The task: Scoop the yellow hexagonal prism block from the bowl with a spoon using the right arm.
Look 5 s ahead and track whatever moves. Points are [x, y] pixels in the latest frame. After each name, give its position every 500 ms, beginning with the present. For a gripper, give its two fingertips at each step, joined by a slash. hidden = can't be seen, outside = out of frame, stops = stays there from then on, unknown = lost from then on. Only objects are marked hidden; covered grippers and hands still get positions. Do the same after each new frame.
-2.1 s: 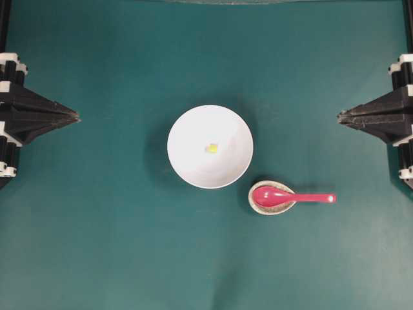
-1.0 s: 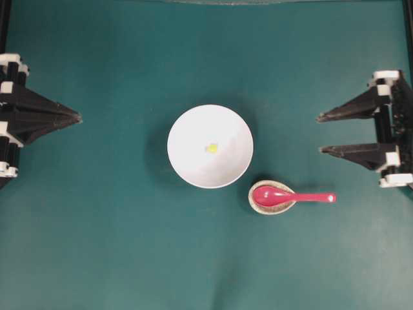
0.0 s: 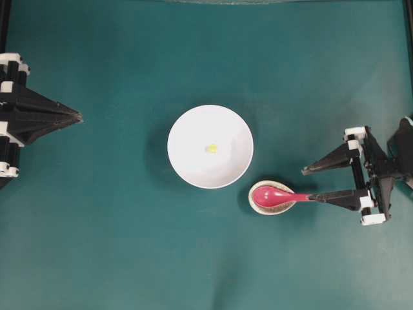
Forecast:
red spoon: [290, 197] [290, 197] [290, 197] [290, 197] [290, 197] [290, 197] [290, 197] [290, 197] [289, 197] [290, 196] [282, 180]
robot's right gripper: [317, 204]/[310, 163] [310, 207]/[306, 168] [306, 214]/[302, 176] [307, 215]/[303, 178] [308, 213]/[305, 176] [307, 213]/[304, 176] [308, 214]/[304, 179] [307, 214]/[303, 179] [306, 208]/[304, 185] [309, 208]/[307, 184] [304, 193]/[303, 168]

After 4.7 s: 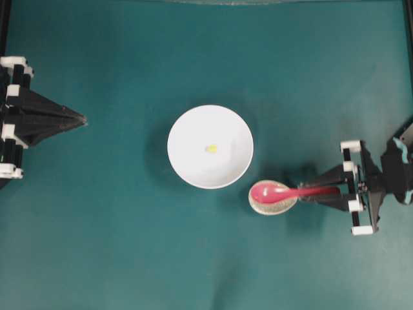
red spoon: [290, 192] [277, 173] [263, 154] [252, 147] [243, 146] [244, 143] [242, 144] [236, 145] [223, 145] [214, 142] [213, 143]
yellow hexagonal block: [212, 149] [212, 149] [212, 149] [212, 149] [212, 149] [212, 149] [212, 149] [209, 148] [196, 145] [185, 140] [193, 143]
robot's right gripper: [309, 204]/[306, 180] [298, 186]/[297, 161] [278, 164]/[277, 138] [270, 153]/[269, 129] [255, 155]/[253, 132] [255, 149]/[256, 127] [249, 151]/[250, 129] [243, 152]/[244, 130] [229, 151]/[230, 129] [220, 149]/[222, 127] [224, 153]/[226, 131]

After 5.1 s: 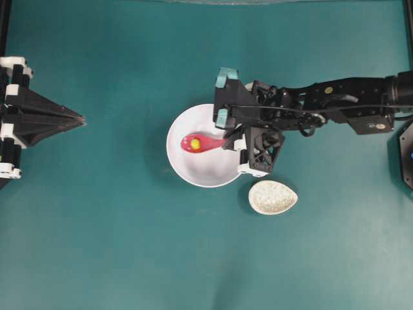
red spoon: [213, 143] [216, 140] [219, 137] [222, 132] [230, 127] [233, 126] [234, 125] [233, 123] [232, 122] [237, 121] [245, 120]
yellow hexagonal block: [195, 143] [195, 140] [195, 136] [196, 130] [203, 125] [205, 124] [205, 124] [204, 122] [203, 120] [207, 119] [214, 118]
robot's right gripper: [225, 152]/[227, 131] [233, 148]/[235, 126] [234, 147]/[237, 124] [235, 143]/[238, 119] [246, 139]/[248, 113] [249, 138]/[251, 113] [249, 137]/[250, 112] [248, 135]/[249, 109] [248, 135]/[250, 109] [253, 134]/[255, 108] [260, 133]/[262, 107]

